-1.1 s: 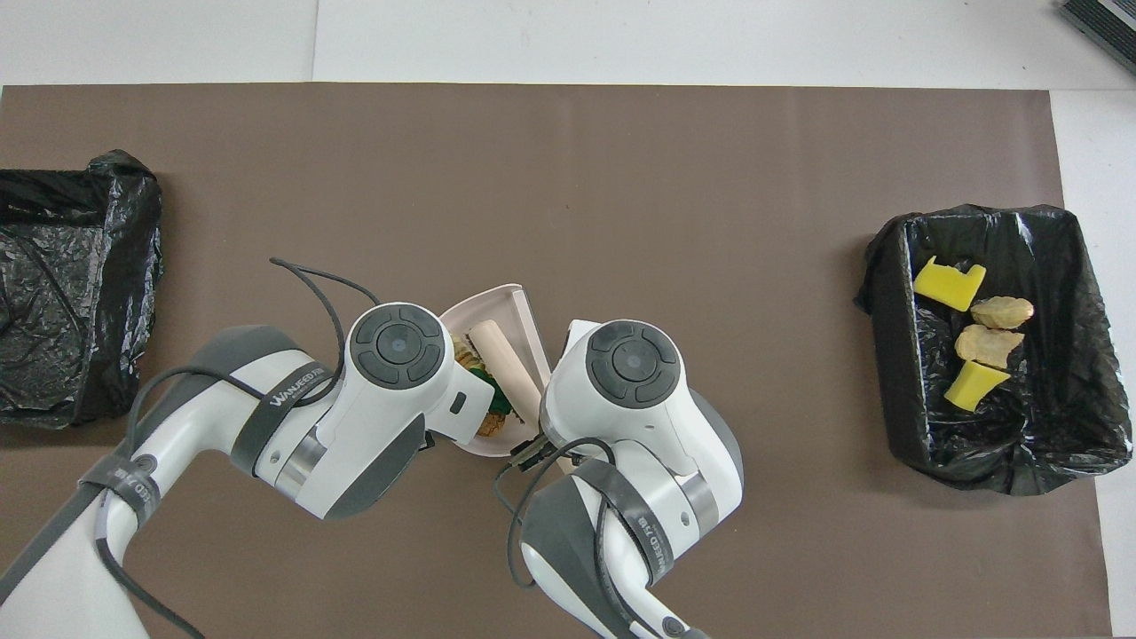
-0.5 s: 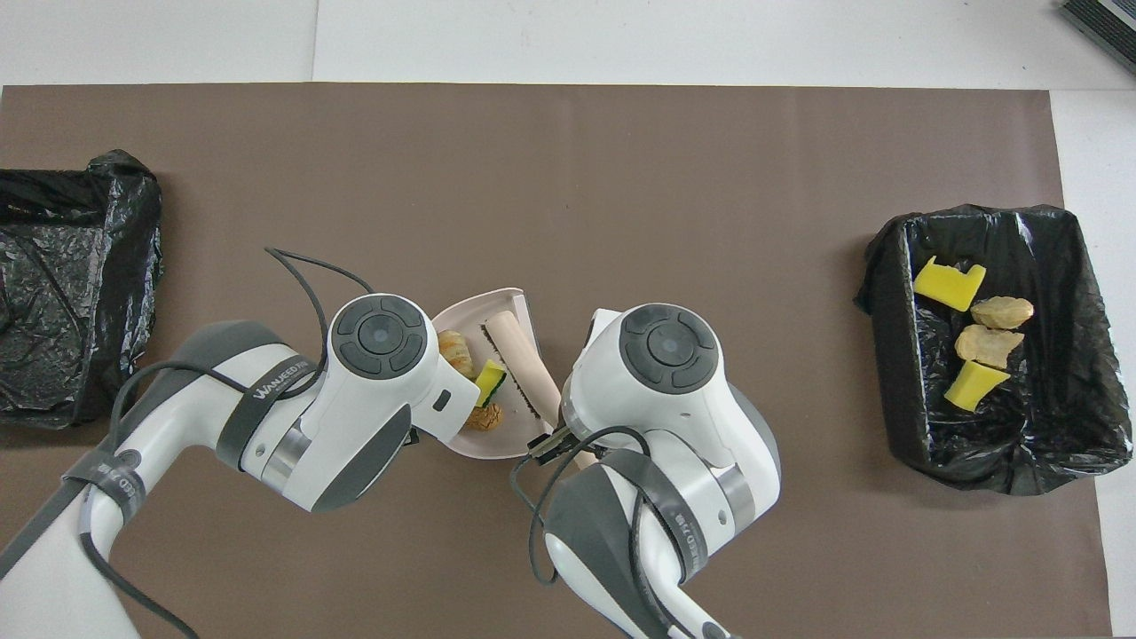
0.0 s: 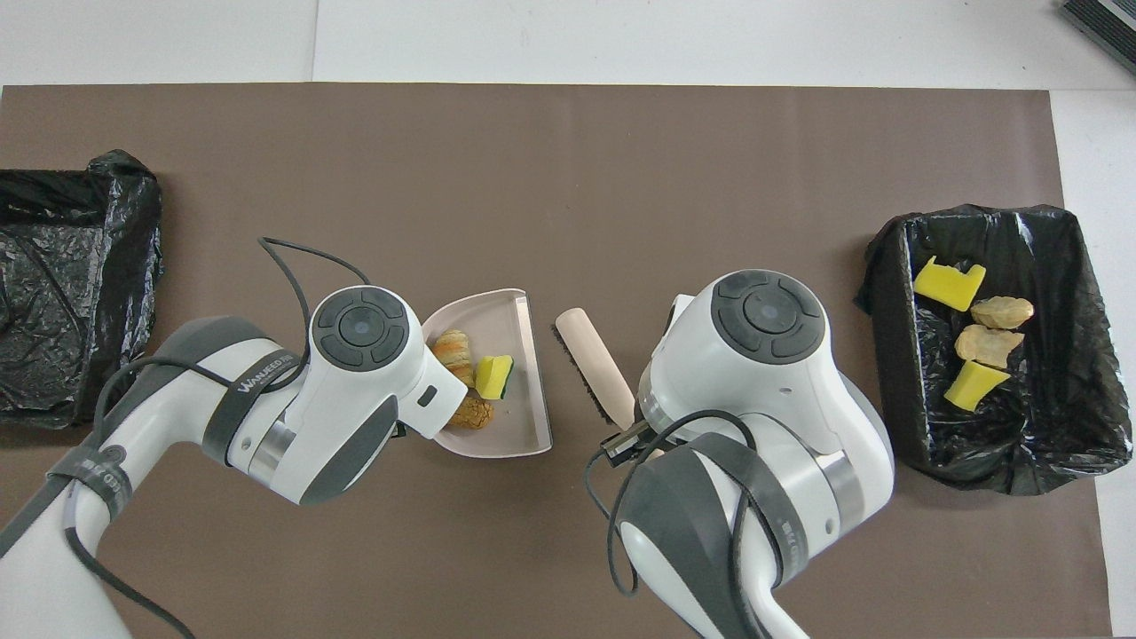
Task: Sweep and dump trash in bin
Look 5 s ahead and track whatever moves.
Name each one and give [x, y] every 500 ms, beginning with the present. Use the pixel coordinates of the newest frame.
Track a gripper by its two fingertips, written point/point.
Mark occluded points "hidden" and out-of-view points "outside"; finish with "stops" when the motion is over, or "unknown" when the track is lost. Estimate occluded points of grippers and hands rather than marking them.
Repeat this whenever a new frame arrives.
beige dustpan: [476, 378] [438, 362] [217, 326] [12, 294] hidden hidden hidden [30, 241] [139, 240] [300, 249] [416, 252]
beige hand brush: [623, 403] [653, 399] [594, 448] [515, 508] [505, 519] stops
yellow-green sponge piece: [493, 376] [448, 366] [250, 313] [19, 282] [23, 277] [56, 294] [70, 299] hidden [73, 300] stops
striped bread roll: [453, 359] [414, 348] [198, 317] hidden hidden [20, 296] [30, 299] hidden [34, 300] [34, 300] hidden
brown nugget: [465, 412] [420, 400] [207, 373] [2, 351] hidden [28, 362] [10, 379] [4, 385] [4, 385] [4, 385] hidden
robot's left gripper: [376, 391]/[374, 369] [227, 359]/[226, 335] [37, 360]/[32, 335] outside outside outside outside outside [59, 263]/[53, 237] [304, 311]/[287, 295] [449, 327]/[427, 321]
robot's right gripper: [672, 440]/[654, 450] [674, 446]/[653, 452] [594, 500]/[573, 504] [517, 550]/[498, 551] [512, 553]/[493, 554] [520, 553]/[496, 554] [580, 500]/[504, 501] [662, 436]/[580, 448] [803, 348]/[720, 371] [948, 309]/[859, 317] [1086, 287]/[990, 279]

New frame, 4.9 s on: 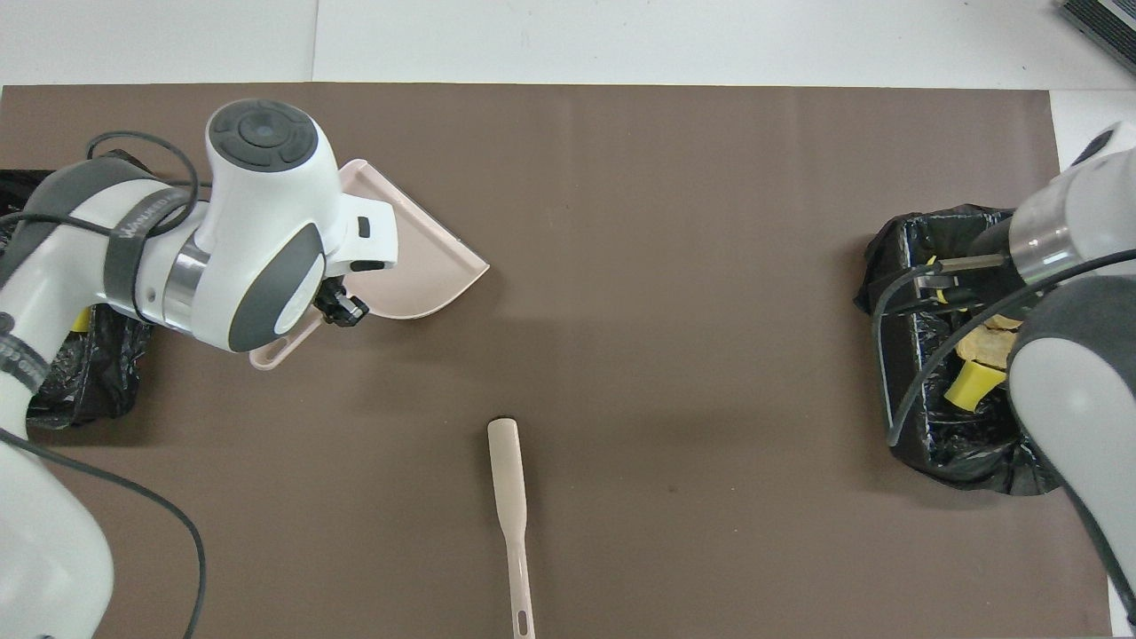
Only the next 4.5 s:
beige dustpan: [394, 252] [489, 253] [518, 253] stops
robot's left gripper: [424, 322]/[403, 313] [518, 317]/[497, 318] [530, 307]/[509, 308] [532, 279]/[472, 280] [383, 264]/[304, 243] [195, 290]/[101, 279] [116, 300]/[18, 282] [110, 300]/[11, 279] [89, 307]/outside [82, 294]/outside
robot's right gripper: [1066, 289]/[971, 283] [1120, 287]/[1022, 280] [1109, 288]/[1012, 283] [1107, 303]/[1010, 298] stops

